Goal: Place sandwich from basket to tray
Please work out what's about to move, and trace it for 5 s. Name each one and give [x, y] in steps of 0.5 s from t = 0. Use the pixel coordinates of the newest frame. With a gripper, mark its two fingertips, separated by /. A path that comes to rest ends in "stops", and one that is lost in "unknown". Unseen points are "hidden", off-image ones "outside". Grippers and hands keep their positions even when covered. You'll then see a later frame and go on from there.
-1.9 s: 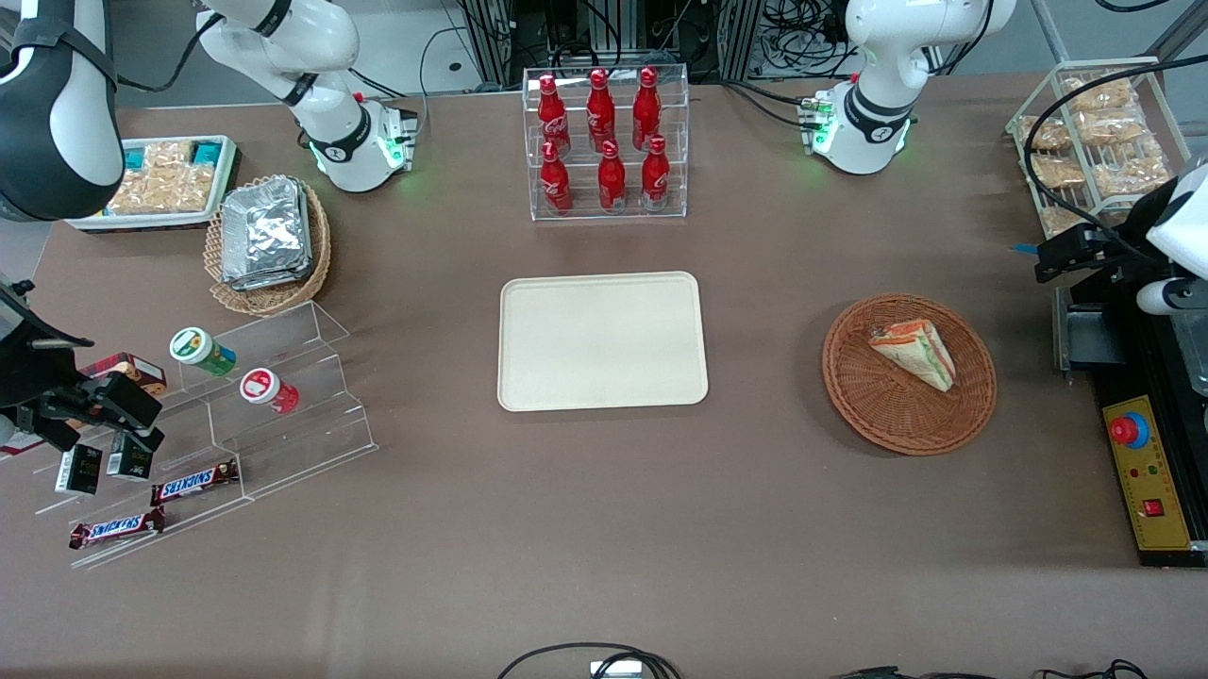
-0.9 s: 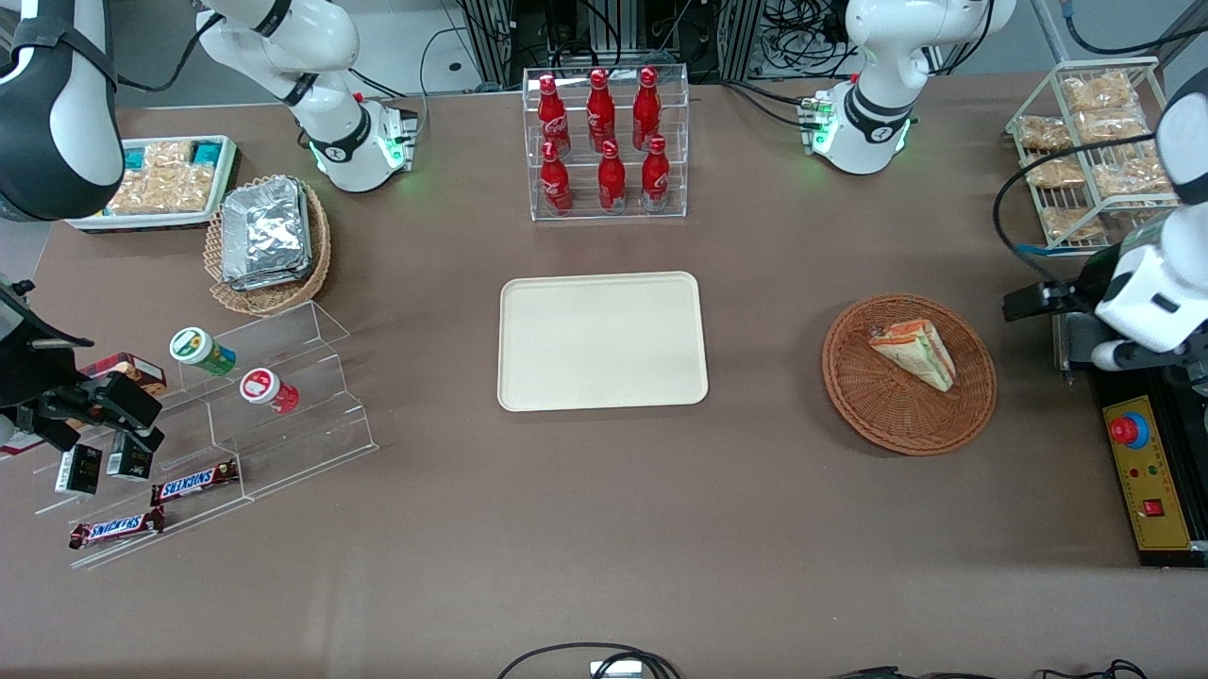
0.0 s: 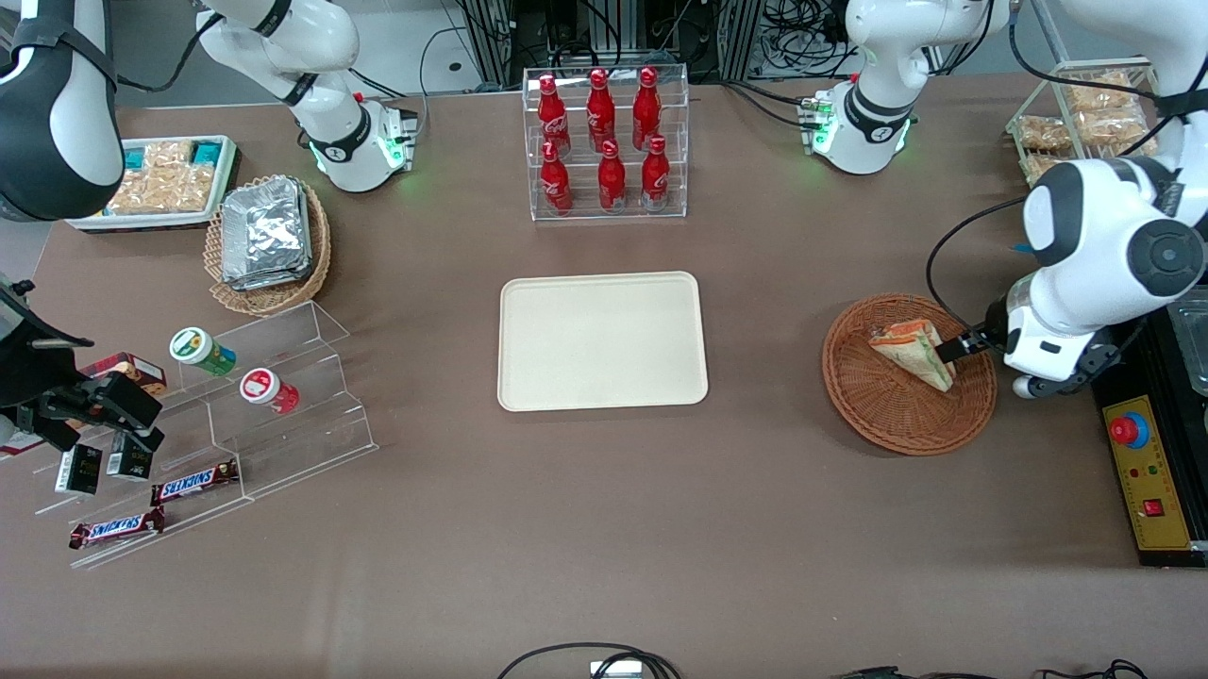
wrapped triangular sandwich: [915, 353] [915, 353] [915, 353] [915, 353] [915, 353] [915, 353] [914, 353] [914, 356] [915, 362] [885, 367] [785, 347]
gripper: [945, 354]/[995, 331] [932, 358]/[975, 329] [910, 368]/[950, 335] [900, 369]/[937, 336] [897, 365]/[934, 333] [901, 363]/[931, 337] [906, 360]/[927, 341] [914, 354]/[920, 348] [944, 355]/[949, 351] [882, 355]/[888, 353] [779, 324]/[786, 323]

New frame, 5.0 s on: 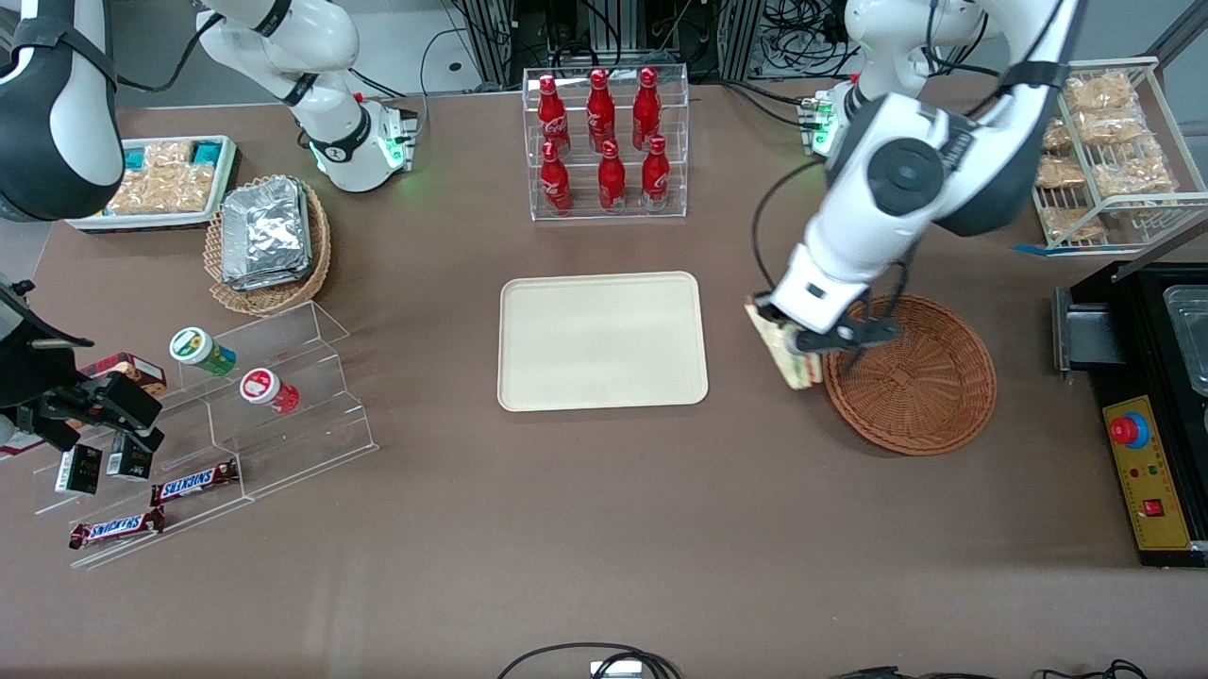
wrapped triangular sandwich: [787, 347] [726, 340] [680, 329] [657, 323] [660, 323] [662, 323] [662, 323] hidden [662, 323] stops
gripper: [782, 325]/[789, 324] [711, 308]/[718, 308] [673, 300]/[680, 301] [647, 295]/[652, 297] [653, 301]/[659, 303] [656, 309]/[662, 310] [637, 315]/[676, 320] [637, 338]/[689, 338] [717, 370]/[773, 357] [850, 394]/[907, 368] [934, 367]/[997, 345]

